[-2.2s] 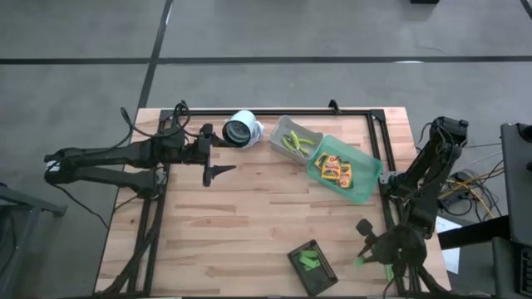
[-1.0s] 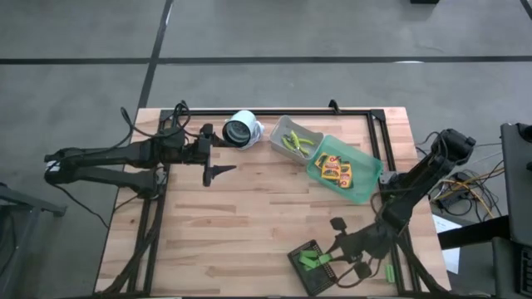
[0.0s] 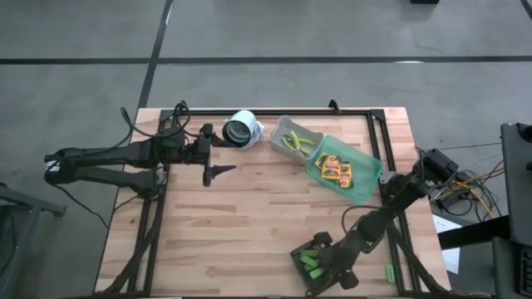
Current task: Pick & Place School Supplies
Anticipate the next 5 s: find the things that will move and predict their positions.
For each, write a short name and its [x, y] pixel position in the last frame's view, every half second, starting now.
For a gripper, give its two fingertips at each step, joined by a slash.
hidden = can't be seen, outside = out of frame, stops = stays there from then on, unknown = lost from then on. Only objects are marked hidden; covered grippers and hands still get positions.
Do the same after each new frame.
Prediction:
robot's right gripper: [322, 276]/[319, 271] [321, 276]/[319, 271] [322, 277]/[318, 269] [318, 276]/[313, 268] [329, 258]/[325, 249] [360, 260]/[359, 252] [381, 260]/[380, 254] [397, 271]/[396, 265] [396, 278]/[396, 273] [397, 282]/[396, 276] [396, 284]/[395, 279]

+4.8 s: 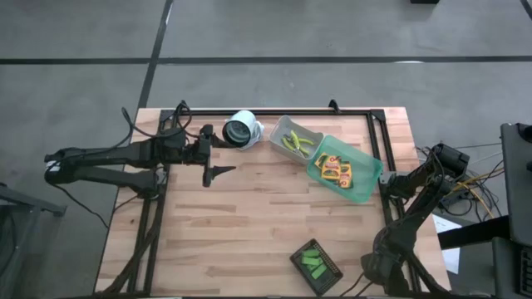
robot's right gripper: [396, 282]/[395, 277] [394, 284]/[392, 279] [391, 282]/[389, 278] [382, 279]/[380, 277] [362, 263]/[359, 260] [365, 267]/[362, 264] [392, 271]/[388, 271] [394, 277]/[390, 277] [353, 273]/[352, 270] [363, 276]/[365, 274] [389, 285]/[392, 283]

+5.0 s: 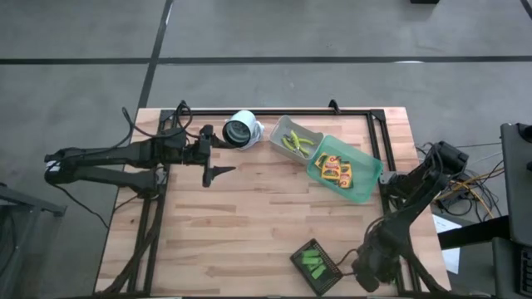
robot's right gripper: [390, 285]/[392, 283] [390, 287]/[392, 284] [391, 275]/[392, 273] [379, 274]/[379, 272] [388, 273]/[390, 272] [370, 266]/[372, 265] [377, 260]/[379, 259] [381, 265]/[383, 264] [385, 266]/[386, 264] [385, 267]/[385, 265] [391, 276]/[390, 274]

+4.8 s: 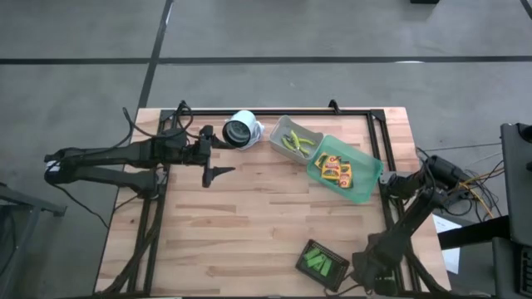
black plastic basket: [322, 266] [322, 266] [322, 266] [322, 266] [322, 266] [322, 266] [322, 266] [322, 266] [317, 265] [305, 264] [305, 264]
green eraser: [326, 267] [326, 267] [326, 267] [326, 267] [326, 267] [326, 267] [326, 267] [326, 267] [320, 267] [309, 265] [309, 265]
robot's right gripper: [385, 273]/[385, 271] [395, 277]/[394, 275] [393, 280]/[392, 278] [373, 274]/[372, 272] [380, 273]/[379, 270] [387, 276]/[386, 274] [389, 275]/[388, 273] [379, 276]/[379, 274] [350, 265]/[350, 263] [325, 253]/[326, 251] [333, 254]/[333, 253]

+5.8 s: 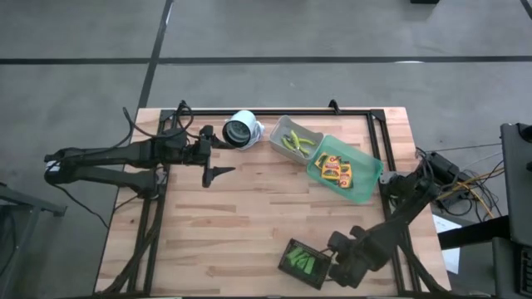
green eraser: hidden hidden hidden [338, 264] [338, 263] [338, 259] [335, 252] [322, 255] [313, 264] [312, 271] [313, 273]
robot's right gripper: [338, 259]/[339, 257] [341, 261]/[343, 256] [336, 266]/[338, 259] [333, 269]/[335, 263] [333, 267]/[334, 264] [334, 265]/[334, 264] [340, 247]/[341, 246] [324, 256]/[324, 255] [314, 269]/[314, 267] [313, 270]/[313, 266] [316, 235]/[317, 230]

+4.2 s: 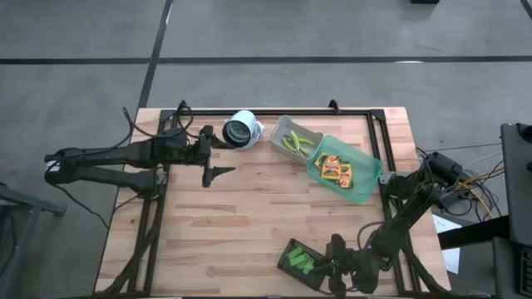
robot's right gripper: [313, 269]/[313, 266] [312, 269]/[312, 264] [331, 226]/[331, 221] [348, 230]/[346, 225] [349, 225]/[347, 220] [320, 180]/[320, 175] [317, 154]/[317, 149] [339, 157]/[339, 153] [349, 161]/[349, 156] [345, 165]/[345, 161] [342, 165]/[342, 161]

